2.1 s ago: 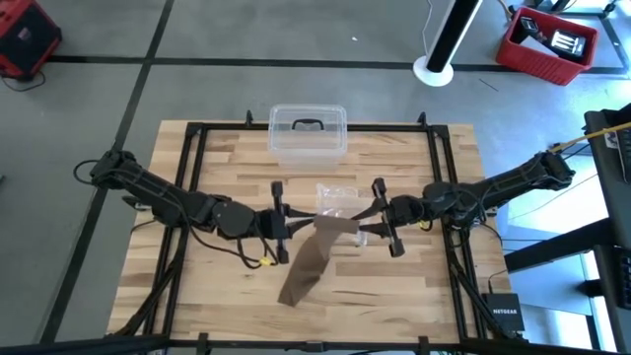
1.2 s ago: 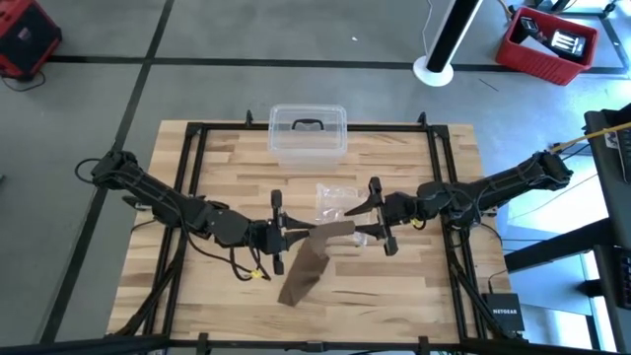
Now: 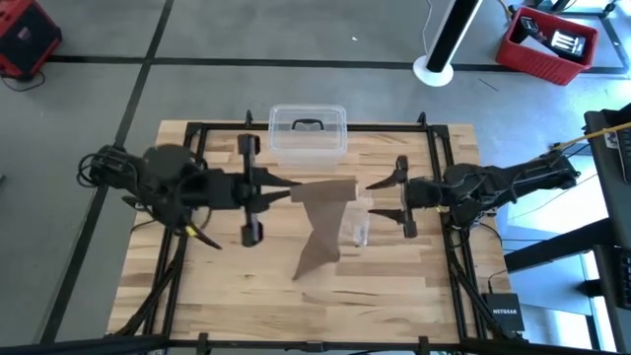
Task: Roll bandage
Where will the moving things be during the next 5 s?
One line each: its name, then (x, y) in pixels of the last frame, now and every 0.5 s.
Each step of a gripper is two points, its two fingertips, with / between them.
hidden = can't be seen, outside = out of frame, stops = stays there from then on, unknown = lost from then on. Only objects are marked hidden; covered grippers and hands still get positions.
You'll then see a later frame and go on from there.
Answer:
brown elastic bandage: (322, 219) (305, 252) (306, 258) (312, 252) (316, 244) (322, 226) (329, 198) (335, 192) (346, 203) (361, 222) (368, 212)
robot's left gripper: (302, 188)/(302, 188) (250, 186)/(249, 188) (298, 185)/(298, 186) (310, 187)/(310, 188) (311, 181)/(312, 183) (314, 174)/(314, 175) (305, 134)/(306, 136) (300, 121)/(301, 122) (300, 131)/(300, 132) (318, 171)/(318, 172) (323, 203)/(323, 204)
robot's right gripper: (368, 211)/(365, 189) (378, 210)/(375, 185) (361, 222)/(358, 198) (344, 220)/(344, 201) (330, 224)/(330, 205) (318, 221)/(320, 207) (323, 235)/(323, 235) (338, 263)/(338, 263) (364, 277)/(364, 277) (369, 261)/(369, 261) (376, 203)/(376, 203)

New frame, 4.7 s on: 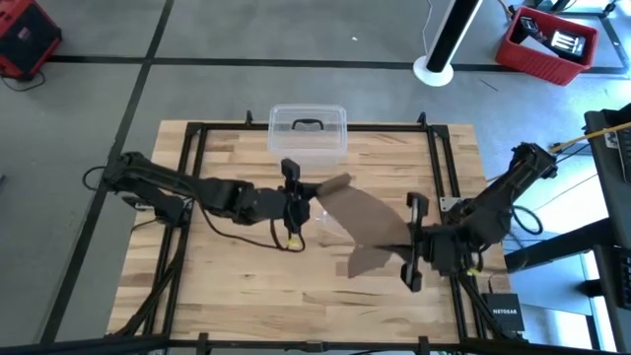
brown elastic bandage: (367, 225) (369, 204) (383, 194) (401, 186) (400, 172) (373, 164) (353, 179) (346, 198) (345, 201) (343, 203) (330, 197)
robot's left gripper: (320, 185)/(320, 186) (325, 214)/(325, 215) (307, 203)/(307, 204) (296, 195)/(296, 196) (320, 238)/(319, 239) (318, 249)/(318, 250) (319, 257)/(318, 258) (320, 247)/(320, 248) (326, 234)/(325, 235) (319, 231)/(319, 232) (308, 231)/(308, 232)
robot's right gripper: (371, 244)/(371, 244) (379, 174)/(379, 174) (401, 166)/(401, 166) (441, 164)/(442, 164) (458, 86)/(458, 85) (405, 62)/(405, 62) (357, 92)/(357, 92) (336, 140)/(336, 140) (336, 160)/(341, 151) (337, 174)/(345, 160) (335, 174)/(340, 160)

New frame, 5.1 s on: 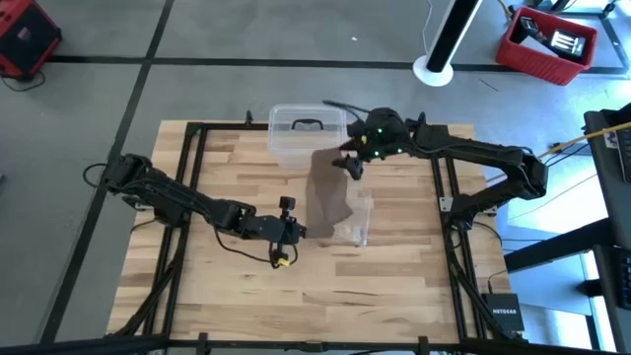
brown elastic bandage: (327, 195) (321, 228) (319, 225) (319, 205) (319, 207) (319, 208) (319, 206) (321, 197) stops
clear plastic wrapper: (343, 214) (345, 238) (346, 250) stops
robot's left gripper: (308, 230)/(308, 231) (314, 245)/(313, 247) (300, 175)/(300, 177) (301, 175)/(301, 177) (301, 175)/(301, 177) (301, 186)/(301, 188) (301, 199)/(301, 201) (298, 211)/(297, 212) (299, 208)/(299, 210) (302, 183)/(302, 184) (309, 172)/(309, 174)
robot's right gripper: (332, 163)/(339, 150) (358, 192)/(359, 176) (373, 201)/(374, 177) (344, 204)/(345, 183) (323, 206)/(323, 188) (327, 191)/(326, 170) (321, 178)/(321, 176) (334, 155)/(334, 155) (331, 161)/(331, 159) (328, 182)/(330, 162) (334, 178)/(336, 157)

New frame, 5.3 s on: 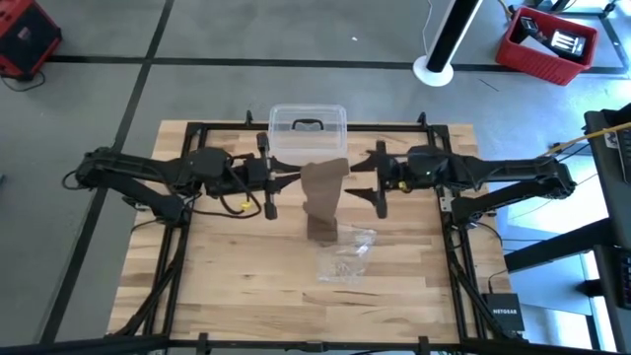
brown elastic bandage: (323, 193) (323, 196) (324, 190) (332, 193) (343, 207) (335, 191) (329, 177) (325, 196) (322, 214) (323, 211) (324, 208)
robot's left gripper: (307, 171)/(307, 172) (308, 175)/(308, 176) (304, 168)/(304, 170) (298, 138)/(299, 140) (301, 160)/(301, 161) (308, 206)/(308, 206) (308, 242)/(308, 243) (306, 250)/(306, 251) (311, 255)/(311, 256) stops
robot's right gripper: (344, 190)/(345, 170) (326, 201)/(328, 183) (323, 208)/(323, 207) (339, 243)/(338, 242) (359, 246)/(359, 246) (351, 166)/(351, 165) (341, 104)/(342, 104) (318, 133)/(319, 132) (316, 178)/(320, 166) (317, 187)/(322, 170) (324, 179)/(327, 159)

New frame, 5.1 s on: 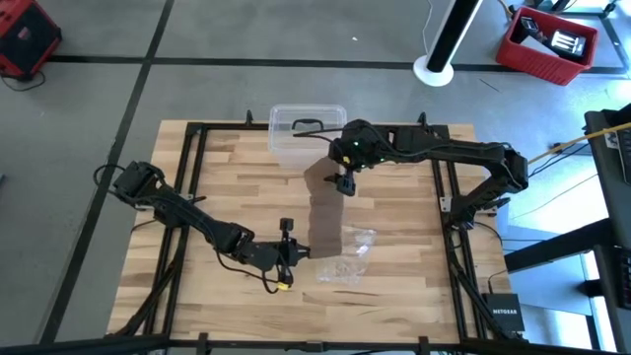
brown elastic bandage: (324, 207) (323, 251) (324, 245) (325, 240) stops
robot's left gripper: (312, 252)/(312, 253) (313, 252)/(313, 253) (314, 244)/(314, 245) (316, 241)/(316, 242) stops
robot's right gripper: (325, 178)/(328, 158) (349, 179)/(351, 158) (370, 223)/(369, 203) (339, 243)/(340, 220) (331, 252)/(329, 230) (327, 241)/(327, 234) (337, 221)/(338, 220) (329, 253)/(327, 238) (322, 243)/(322, 235) (329, 226)/(329, 225) (328, 252)/(326, 239)

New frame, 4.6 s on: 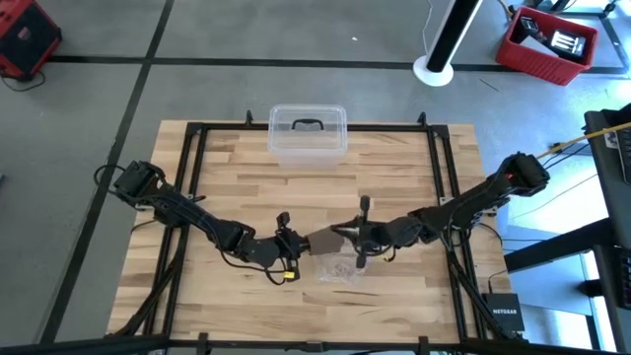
brown elastic bandage: (325, 241) (326, 238) (326, 235) (326, 232) (324, 235) (324, 232) (317, 203) (318, 202) (319, 204) stops
clear plastic wrapper: (345, 254) (345, 254) (345, 254) (345, 254) (344, 258) (342, 262) (339, 266) stops
robot's left gripper: (315, 243)/(315, 244) (317, 236)/(317, 237) (318, 232)/(319, 233) (318, 238)/(318, 239) (314, 255)/(314, 256) (316, 250)/(316, 252) (305, 195)/(306, 196) (309, 188)/(310, 190) (310, 190)/(310, 191) (307, 192)/(308, 193) (301, 233)/(301, 234)
robot's right gripper: (330, 230)/(330, 228) (327, 248)/(326, 233) (326, 243)/(326, 230) (332, 218)/(332, 217) (346, 182)/(347, 181) (344, 201)/(347, 185) (360, 203)/(361, 181) (333, 210)/(336, 191) (315, 218)/(316, 206) (315, 208)/(315, 207) (341, 169)/(341, 169)

